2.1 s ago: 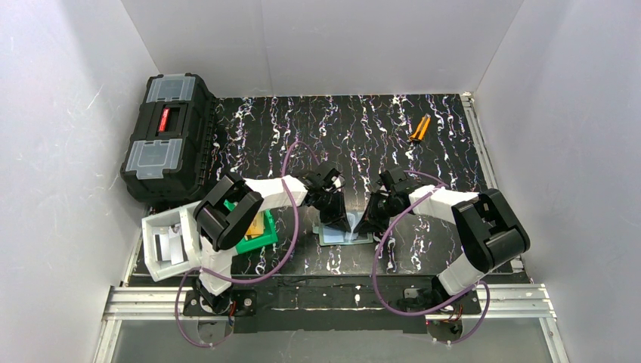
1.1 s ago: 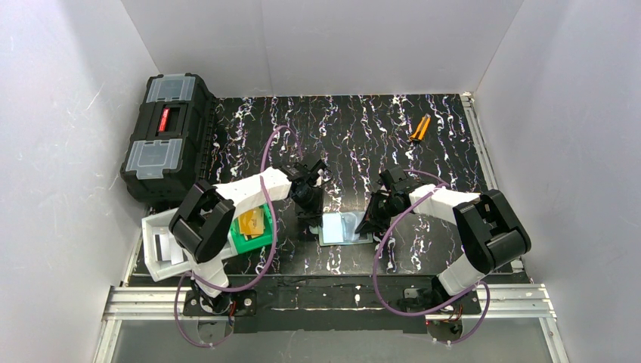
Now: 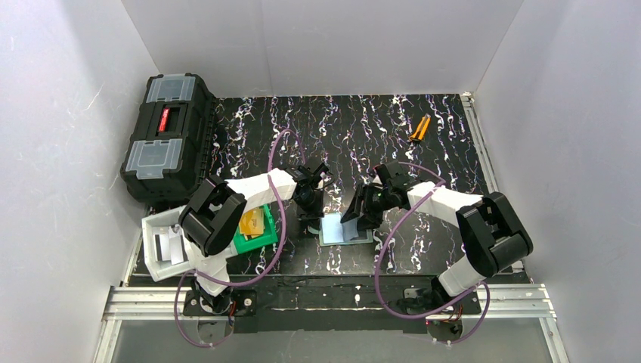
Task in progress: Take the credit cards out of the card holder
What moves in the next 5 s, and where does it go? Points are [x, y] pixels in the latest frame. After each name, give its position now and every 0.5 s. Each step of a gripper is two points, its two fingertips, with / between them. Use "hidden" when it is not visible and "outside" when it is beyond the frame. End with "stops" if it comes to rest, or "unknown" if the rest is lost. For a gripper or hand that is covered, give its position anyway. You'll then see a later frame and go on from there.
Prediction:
robot's left gripper: [321, 227]/[321, 227] [321, 227]/[321, 227] [320, 218]/[322, 218] [313, 207]/[315, 207] [312, 207]/[314, 207] [315, 202]/[316, 202] [327, 206]/[328, 206] [347, 222]/[349, 222] [347, 227]/[347, 227] stops
robot's right gripper: [341, 220]/[353, 228] [329, 217]/[345, 229] [328, 216]/[344, 228] [320, 211]/[337, 222] [318, 217]/[336, 227] [322, 207]/[342, 216] [346, 201]/[366, 213] [366, 212]/[379, 219] [366, 221]/[372, 225] [363, 226]/[370, 230] [364, 229]/[368, 231]

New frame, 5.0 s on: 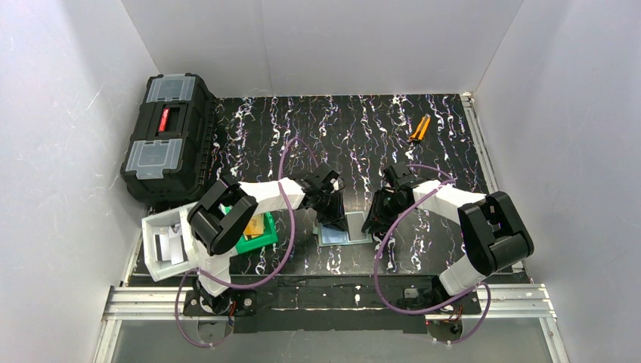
black credit card: [357, 227] [355, 227] [353, 227] [351, 228] [348, 228] [348, 228] [347, 228] [344, 227] [338, 227] [332, 222] [327, 216]
robot's left gripper: [345, 228]/[347, 227] [346, 228]/[348, 227] [346, 228]/[348, 227] [342, 227]/[345, 226] [337, 227]/[339, 226] [338, 226]/[340, 225] [339, 228]/[339, 228] [335, 226]/[335, 226] [327, 224]/[327, 224] [321, 218]/[321, 218] [323, 205]/[323, 205]
robot's right gripper: [363, 228]/[369, 231] [364, 230]/[367, 231] [358, 232]/[361, 233] [357, 233]/[359, 234] [356, 234]/[357, 235] [356, 234]/[357, 235] [356, 234]/[357, 235] [356, 234]/[356, 234] [356, 234]/[357, 234] [354, 227]/[362, 231] [343, 203]/[362, 214]

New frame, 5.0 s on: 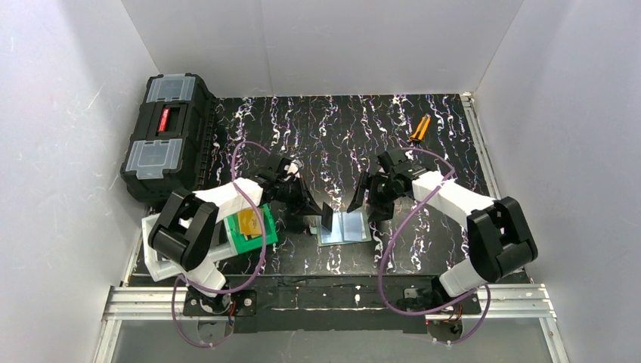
black credit card: [327, 216] [333, 196] [337, 186] [335, 185] [335, 184] [333, 185] [306, 189] [256, 196] hidden hidden [210, 231]
robot's left gripper: [321, 212]/[321, 212] [325, 190]/[325, 190] [328, 183]/[328, 183] [326, 187]/[328, 182] [327, 184]/[328, 180] [327, 182]/[327, 182] [299, 176]/[299, 176] [223, 208]/[223, 208] [206, 227]/[206, 227] [210, 229]/[210, 229] [208, 222]/[217, 220]
robot's right gripper: [348, 210]/[368, 219] [339, 195]/[352, 210] [338, 179]/[341, 191] [338, 184]/[338, 184] [335, 184]/[335, 184] [333, 182]/[334, 188] [334, 177]/[346, 195] [345, 190]/[364, 204] [347, 195]/[367, 207] stops

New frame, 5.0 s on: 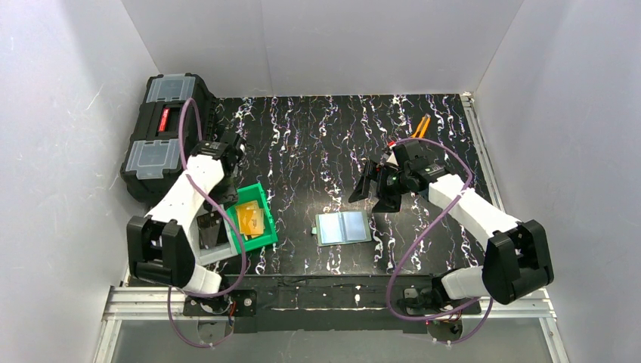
robot's left gripper: [210, 212]/[222, 210] [273, 192]/[284, 191] [321, 209]/[324, 209] [314, 225]/[314, 225] [315, 226]/[315, 226] [317, 226]/[317, 226] [318, 227]/[318, 227] [318, 227]/[318, 227] [318, 228]/[318, 228] [320, 210]/[322, 210] [338, 220]/[340, 220]
robot's right gripper: [350, 199]/[371, 209] [353, 203]/[375, 214] [350, 209]/[373, 221] [349, 215]/[371, 227] [347, 219]/[367, 229] [345, 220]/[363, 229] [341, 220]/[359, 230] [339, 217]/[359, 228] [339, 216]/[360, 228] [342, 214]/[363, 224] [350, 219]/[361, 224]

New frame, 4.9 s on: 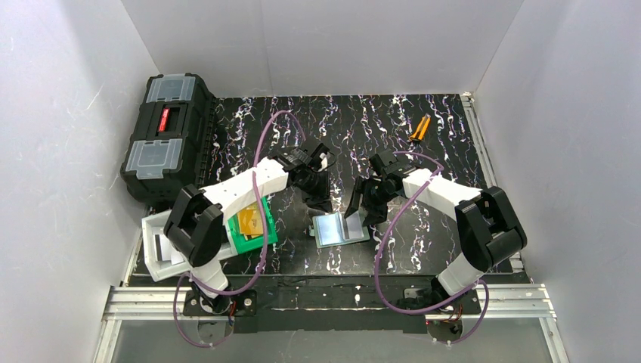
white credit card with dark stripe: [354, 227] [354, 227] [354, 227] [353, 227] [350, 226] [346, 226] [342, 226] [341, 226] [340, 226] [339, 225] [335, 224]
robot's left gripper: [330, 209]/[332, 209] [339, 221]/[341, 221] [340, 228]/[343, 227] [344, 227]/[344, 227] [343, 227]/[343, 227] [336, 225]/[336, 225] stops
robot's right gripper: [345, 216]/[362, 224] [352, 222]/[360, 225] [356, 227]/[359, 228] [357, 228]/[358, 228] [358, 228]/[359, 229] [358, 228]/[359, 229] [352, 225]/[358, 227] [348, 226]/[353, 228] [343, 226]/[350, 229] [338, 222]/[350, 229] [341, 219]/[351, 227]

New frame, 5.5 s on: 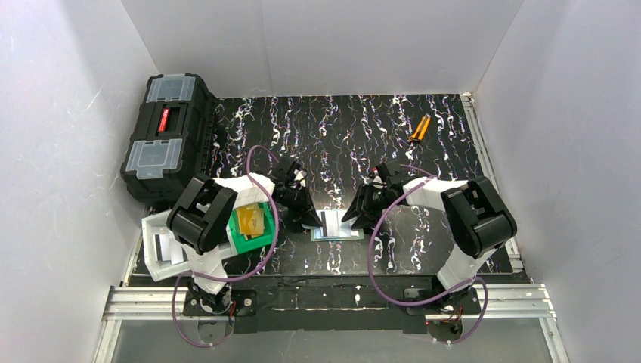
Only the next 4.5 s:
white credit card with dark stripe: [330, 223] [328, 221] [319, 219] [318, 208] [325, 190] [324, 183] [321, 180] [311, 187] [265, 189] hidden
robot's left gripper: [321, 224]/[321, 224] [319, 219]/[319, 219] [313, 216]/[313, 216] [311, 209]/[311, 209] [317, 192]/[317, 192] [316, 190]/[318, 187] [319, 185]/[320, 183] [316, 189]/[316, 189] [270, 189]/[270, 189] [208, 222]/[208, 222]
robot's right gripper: [343, 219]/[352, 226] [345, 214]/[355, 221] [341, 211]/[352, 218] [329, 203]/[345, 215] [325, 194]/[332, 206] [327, 191]/[327, 191] [323, 185]/[323, 185] [322, 184]/[328, 205] [329, 197]/[345, 212] [336, 210]/[354, 222]

